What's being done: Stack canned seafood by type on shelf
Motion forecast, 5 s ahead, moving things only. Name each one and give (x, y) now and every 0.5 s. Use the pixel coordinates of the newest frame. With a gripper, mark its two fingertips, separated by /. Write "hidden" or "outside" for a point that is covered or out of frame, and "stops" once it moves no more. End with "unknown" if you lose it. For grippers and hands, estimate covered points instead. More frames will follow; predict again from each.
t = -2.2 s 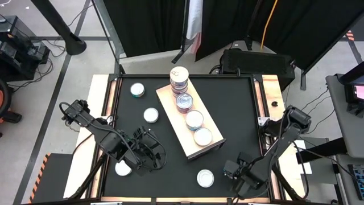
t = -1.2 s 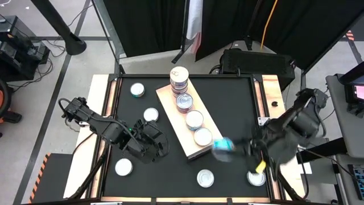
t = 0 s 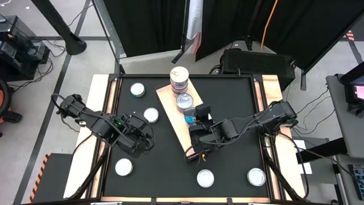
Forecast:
left gripper: (151, 137)/(143, 149) (149, 142)/(142, 153) (143, 150)/(138, 163) (130, 162)/(136, 179) (132, 157)/(140, 174) (135, 159)/(143, 176) (135, 159)/(141, 175) (132, 159)/(139, 175) (124, 163)/(134, 177) (116, 166)/(129, 178) (115, 168)/(127, 179)
right gripper: (195, 110)/(191, 123) (198, 112)/(193, 126) (205, 108)/(203, 123) (214, 98)/(216, 112) (213, 102)/(215, 115) stops

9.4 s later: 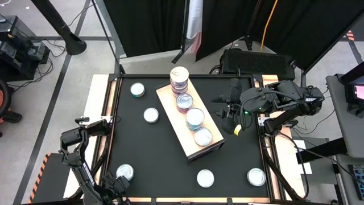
green-labeled silver can: (125, 173) (125, 173) (125, 173) (125, 173) (125, 174) (125, 170) (125, 170) (123, 174) (122, 178) (121, 182) (121, 181)
left gripper: (117, 172)/(130, 180) (117, 172)/(131, 180) (117, 171)/(131, 179) (117, 171)/(131, 179) (116, 172)/(131, 180) (116, 169)/(131, 177) (116, 169)/(131, 177) (117, 170)/(127, 181) (118, 172)/(123, 186) (119, 172)/(121, 189) (120, 172)/(122, 189)

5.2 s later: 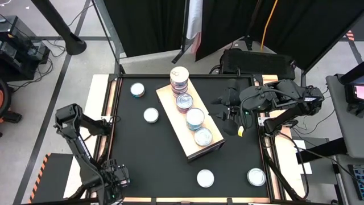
green-labeled silver can: (121, 181) (141, 174) (195, 131) (205, 130) (204, 132) (205, 135) stops
left gripper: (121, 172)/(122, 189) (137, 166)/(140, 182) (190, 128)/(188, 136) (201, 126)/(199, 138) (201, 128)/(198, 140) (191, 130)/(198, 144) (173, 127)/(181, 144) (152, 119)/(150, 135) (149, 117)/(144, 131) (152, 131)/(152, 142) (157, 143)/(161, 153)
right gripper: (210, 103)/(215, 116) (212, 100)/(216, 113) (220, 88)/(220, 100) (233, 79)/(232, 91) (233, 81)/(232, 93) (235, 87)/(234, 98) (239, 100)/(237, 110) (241, 126)/(239, 139) (232, 157)/(231, 174) (214, 170)/(214, 185) (207, 171)/(208, 186)

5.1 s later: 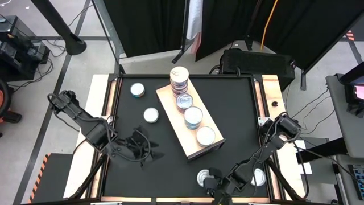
green-labeled silver can: (205, 178) (205, 178) (206, 179) (207, 181) (208, 181) (214, 175) (220, 169) (220, 169) (220, 174) (220, 177) (220, 181)
left gripper: (159, 145)/(163, 155) (157, 149)/(162, 159) (156, 156)/(161, 166) (157, 161)/(162, 171) (158, 161)/(163, 171) (158, 161)/(163, 172) (158, 161)/(163, 172) (159, 160)/(165, 170) (158, 158)/(164, 167) (156, 155)/(162, 165) (153, 153)/(159, 163)
right gripper: (206, 171)/(207, 186) (206, 170)/(207, 186) (209, 172)/(210, 187) (214, 173)/(214, 187) (214, 174)/(214, 187) (220, 168)/(220, 182) (226, 163)/(226, 177) (225, 163)/(223, 180) (219, 167)/(219, 182) (218, 169)/(219, 184) (220, 173)/(220, 188)

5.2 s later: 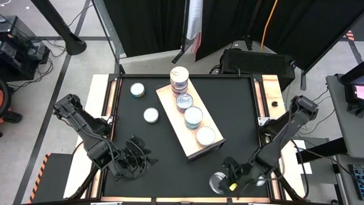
green-labeled silver can: (219, 183) (212, 138) (208, 134) stops
left gripper: (151, 151)/(158, 161) (152, 137)/(159, 145) (152, 133)/(159, 141) (152, 132)/(159, 140) (151, 132)/(158, 140) (146, 125)/(152, 133) (143, 115)/(149, 124) (143, 111)/(150, 120) (146, 108)/(147, 119) (143, 92)/(140, 104) (139, 84)/(136, 96)
right gripper: (222, 175)/(220, 190) (216, 132)/(211, 145) (210, 128)/(207, 141) (209, 128)/(206, 141) (210, 128)/(207, 143) (212, 129)/(210, 146) (211, 127)/(209, 148) (208, 124)/(206, 147) (212, 117)/(205, 136) (214, 110)/(204, 124) (218, 99)/(212, 116)

